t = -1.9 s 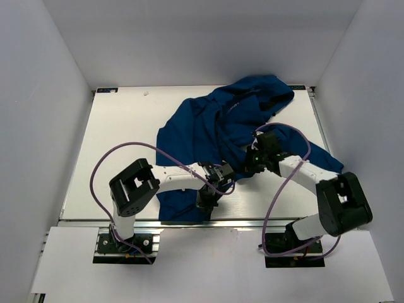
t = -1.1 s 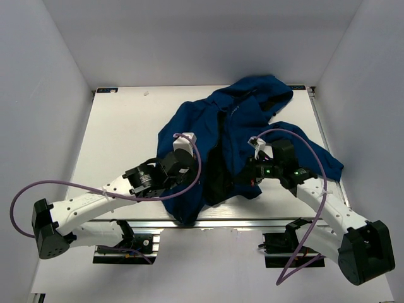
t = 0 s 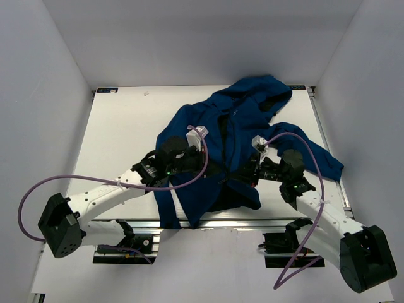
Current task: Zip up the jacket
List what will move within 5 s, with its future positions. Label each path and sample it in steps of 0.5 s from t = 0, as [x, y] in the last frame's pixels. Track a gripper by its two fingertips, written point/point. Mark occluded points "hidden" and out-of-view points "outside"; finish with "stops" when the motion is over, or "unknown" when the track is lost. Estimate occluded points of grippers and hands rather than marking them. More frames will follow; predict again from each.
right gripper: [227, 174]/[228, 177] [228, 169]/[229, 172] [233, 165]/[233, 167] [234, 165]/[235, 167] [233, 175]/[233, 177] [232, 174]/[232, 177] stops

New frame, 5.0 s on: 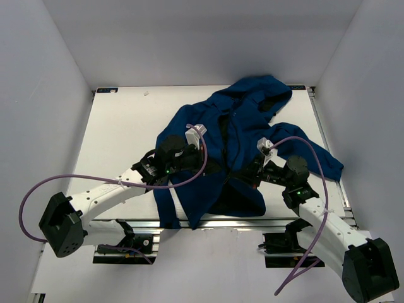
left gripper: [222, 168]/[222, 170] [223, 168]/[222, 170] [223, 169]/[223, 171] [224, 171]/[223, 174] [226, 174]/[225, 177] [227, 176]/[227, 179] [225, 177]/[224, 180] [224, 176]/[223, 179] [223, 178]/[222, 180] [222, 184]/[222, 186] [222, 185]/[222, 187]
right gripper: [230, 173]/[230, 175] [229, 172]/[230, 175] [229, 172]/[230, 174] [229, 172]/[230, 174] [229, 171]/[230, 174] [229, 171]/[230, 174] [228, 171]/[229, 174] [227, 169]/[227, 171] [226, 170]/[227, 172] [227, 174]/[229, 178] [233, 191]/[238, 195]

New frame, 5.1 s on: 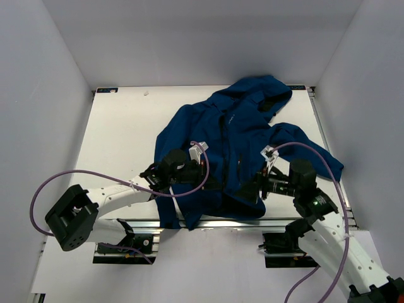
right gripper: [234, 193]/[239, 196] [223, 195]/[221, 208] [223, 191]/[219, 202] [222, 190]/[219, 199] [221, 190]/[219, 196] [220, 189]/[220, 193] [220, 190]/[220, 193] [221, 191]/[221, 194] [223, 191]/[223, 194] [226, 191]/[226, 194] [226, 191]/[227, 194]

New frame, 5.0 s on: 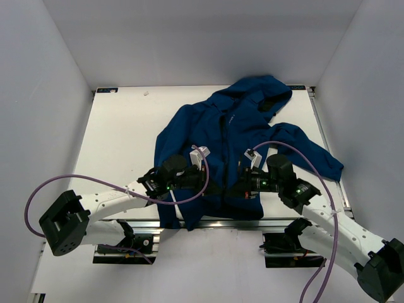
left gripper: [222, 190]/[222, 193] [221, 191]/[221, 193] [221, 191]/[220, 194] [220, 191]/[220, 194] [220, 190]/[219, 193] [219, 190]/[218, 193] [218, 188]/[218, 191] [218, 187]/[218, 189] [217, 187]/[217, 189] [216, 189]/[215, 192] [214, 195]/[213, 198]
right gripper: [226, 191]/[227, 194] [226, 191]/[228, 194] [224, 190]/[226, 193] [224, 190]/[225, 193] [223, 186]/[225, 189] [222, 186]/[224, 188] [219, 182]/[220, 184] [217, 178]/[218, 180] [220, 175]/[221, 178] [221, 173]/[222, 175] [222, 179]/[223, 182]

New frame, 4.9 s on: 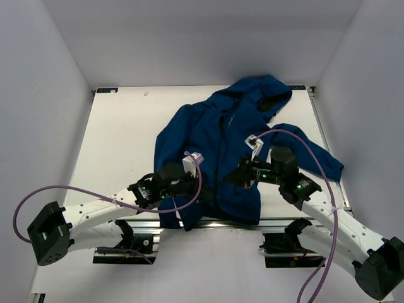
left gripper: [214, 195]/[213, 198] [213, 197]/[212, 199] [212, 198]/[211, 200] [216, 195]/[216, 198] [246, 176]/[244, 179] [251, 181]/[249, 183] [248, 183]/[247, 185] [248, 182]/[246, 185] [247, 183]/[245, 186] [245, 184]/[243, 186] [241, 185]/[239, 187]
right gripper: [222, 178]/[223, 181] [220, 184]/[222, 187] [218, 188]/[221, 192] [220, 189]/[223, 193] [246, 166]/[248, 177] [252, 173]/[253, 182] [249, 176]/[250, 183] [252, 177]/[253, 184] [251, 176]/[253, 181] [248, 177]/[250, 183] [244, 179]/[246, 184]

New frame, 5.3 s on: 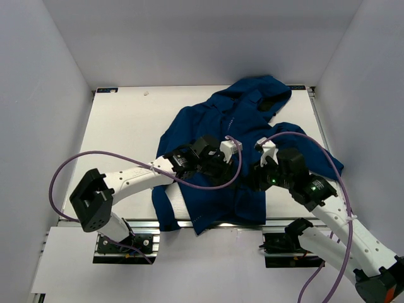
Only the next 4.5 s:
left gripper: [236, 186]/[234, 188] [234, 187]/[232, 189] [233, 187]/[231, 189] [233, 186]/[231, 188] [232, 185]/[230, 187] [228, 187]/[226, 189] [202, 205]/[200, 208] [191, 214]/[189, 217] [200, 218]/[189, 216] [205, 160]/[195, 142]
right gripper: [242, 179]/[244, 185] [238, 181]/[241, 185] [236, 179]/[238, 183] [236, 177]/[237, 180] [237, 171]/[238, 173] [237, 160]/[238, 162] [227, 139]/[229, 140] [238, 102]/[240, 103] [235, 101]/[241, 102] [250, 105]/[258, 108]

